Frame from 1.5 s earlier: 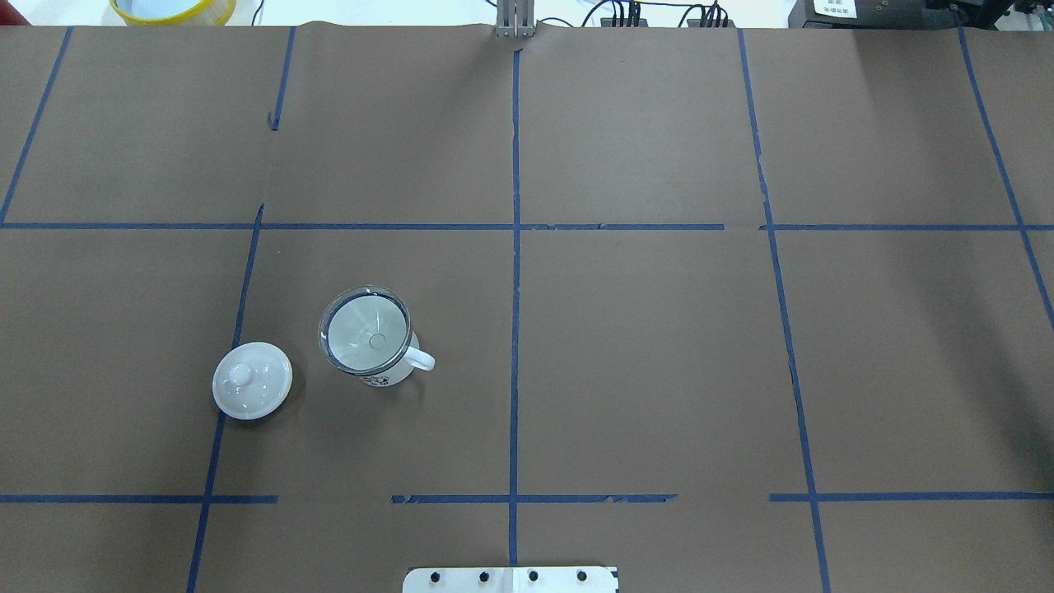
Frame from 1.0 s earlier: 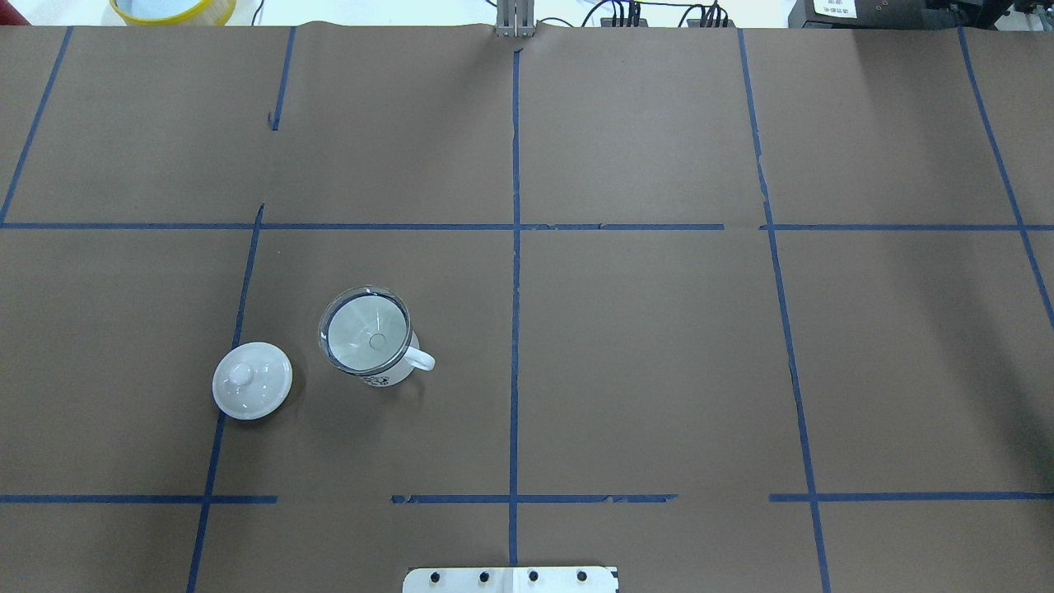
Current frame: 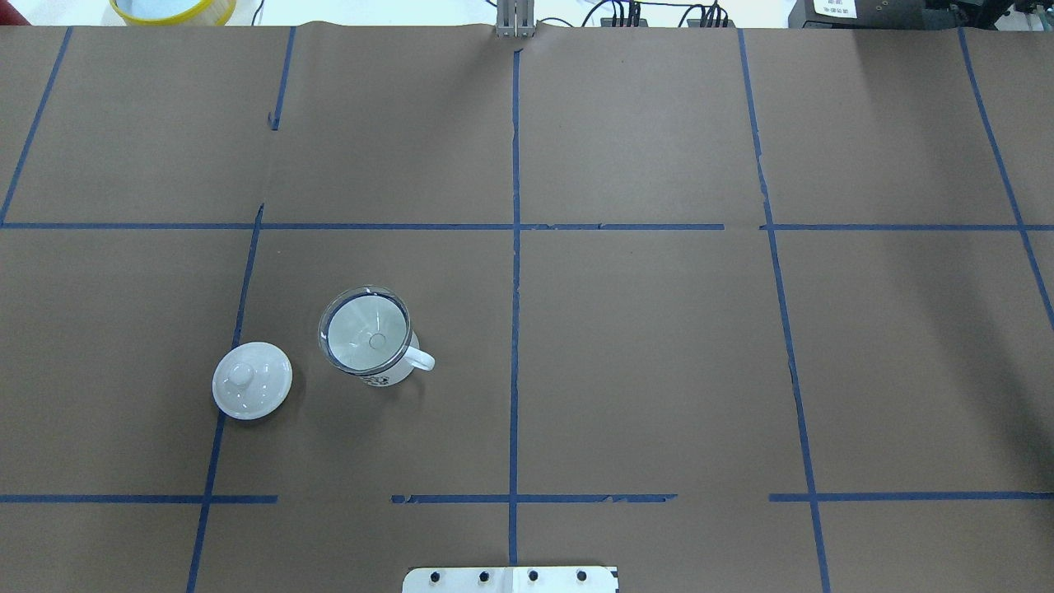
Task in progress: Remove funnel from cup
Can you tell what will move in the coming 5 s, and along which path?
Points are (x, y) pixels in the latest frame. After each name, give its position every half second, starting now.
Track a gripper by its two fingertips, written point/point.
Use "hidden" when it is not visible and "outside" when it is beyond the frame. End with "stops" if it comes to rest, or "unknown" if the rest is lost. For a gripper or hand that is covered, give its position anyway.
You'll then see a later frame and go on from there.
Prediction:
clear glass funnel: (364, 331) (364, 331) (364, 331) (364, 331) (360, 329) (356, 328) (353, 326) (341, 270) (380, 183) (380, 146) (376, 146)
robot's left gripper: outside outside/(14, 160) (212, 228)/(277, 225) (350, 297)/(419, 287) (373, 314)/(437, 306) (401, 314)/(414, 312) (400, 313)/(403, 312) (387, 252)/(391, 251) (407, 139)/(410, 136) (390, 109)/(391, 106) (376, 114)/(378, 111)

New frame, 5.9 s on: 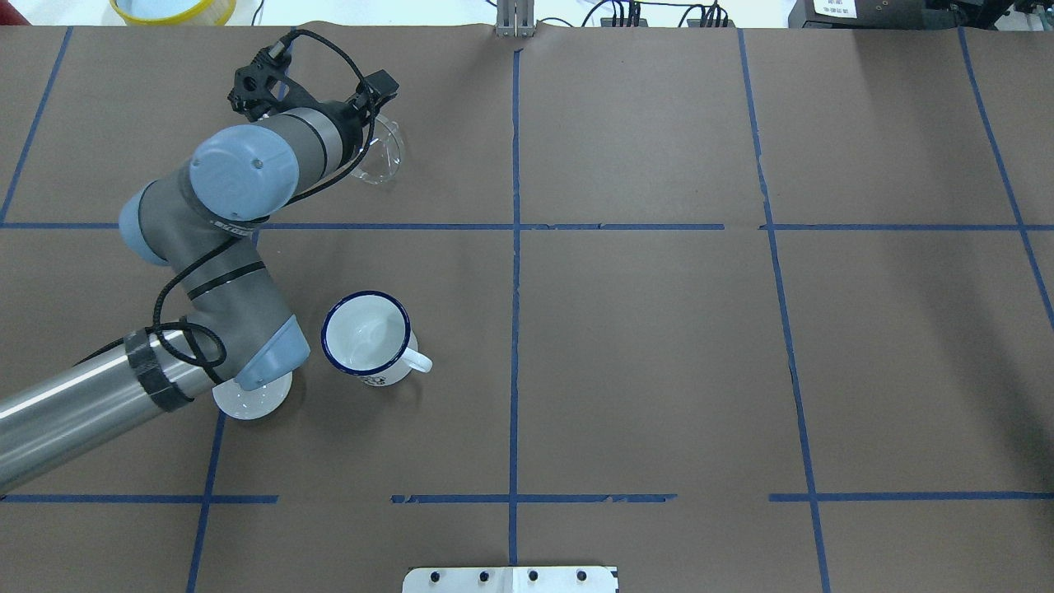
robot's left gripper: (349, 137)/(388, 93) (257, 170)/(322, 152) (134, 249)/(204, 258) (173, 330)/(238, 341) (206, 360)/(269, 368) (223, 361)/(273, 367) (223, 362)/(272, 368) (224, 363)/(269, 369) (226, 366)/(269, 371) (236, 369)/(260, 372) (214, 349)/(240, 351)

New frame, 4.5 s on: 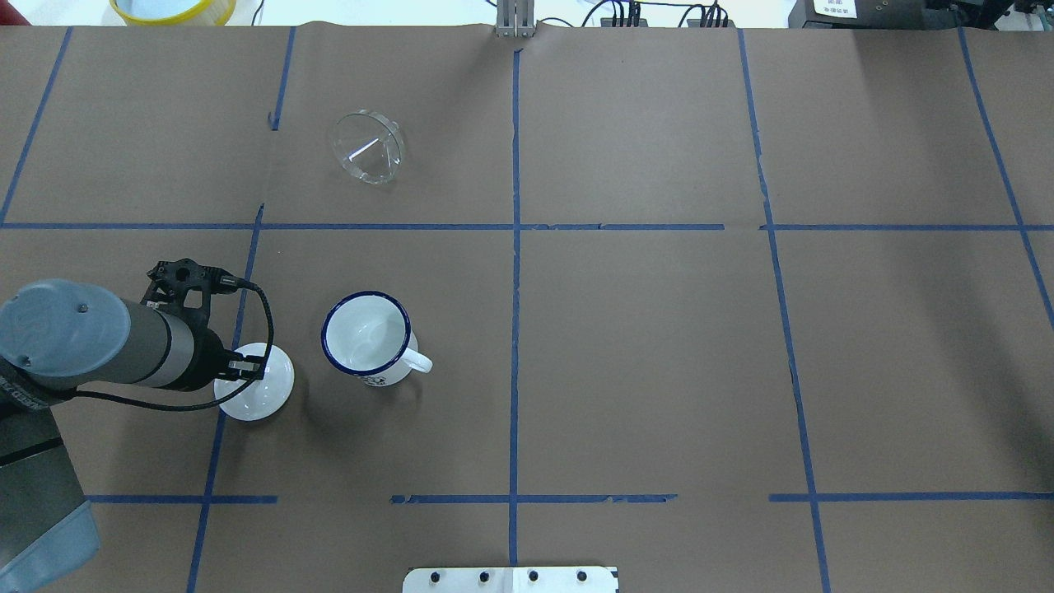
white lid with knob: (254, 381) (246, 360) (271, 321) (321, 314) (354, 317) (361, 328) stops
robot's left gripper: (236, 369)/(259, 372) (213, 348)/(239, 350) (252, 303)/(281, 305) (319, 290)/(347, 292) (337, 302)/(363, 302) (343, 312)/(371, 313) (345, 316)/(372, 316) (343, 317)/(370, 317) (343, 317)/(370, 317) (331, 316)/(378, 316) (277, 272)/(348, 283)

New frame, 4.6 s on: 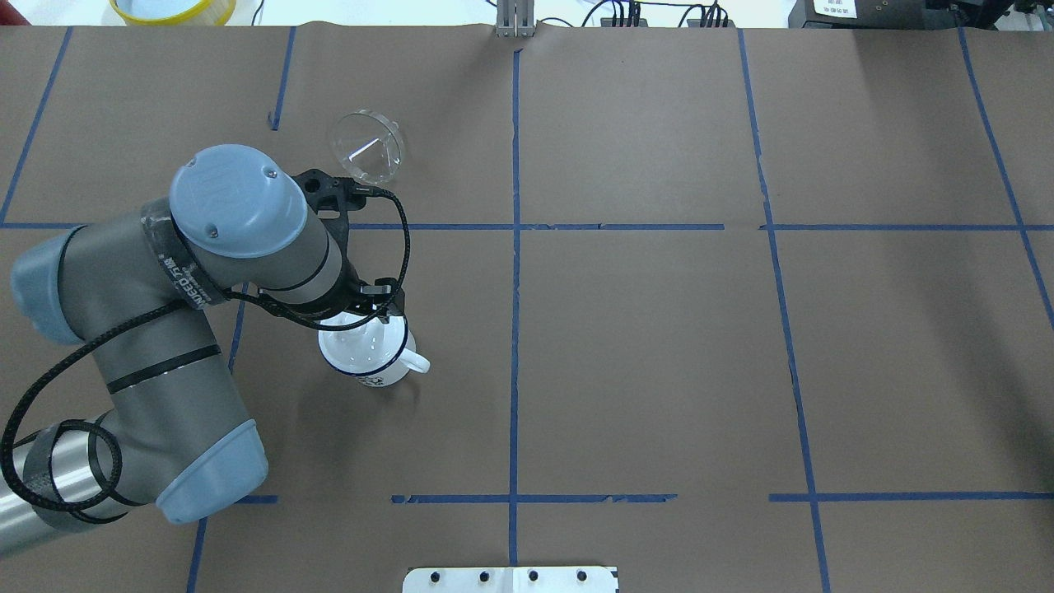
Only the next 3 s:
robot's left gripper: (321, 314)/(382, 315) (230, 239)/(301, 258) outside/(34, 193) outside outside outside outside

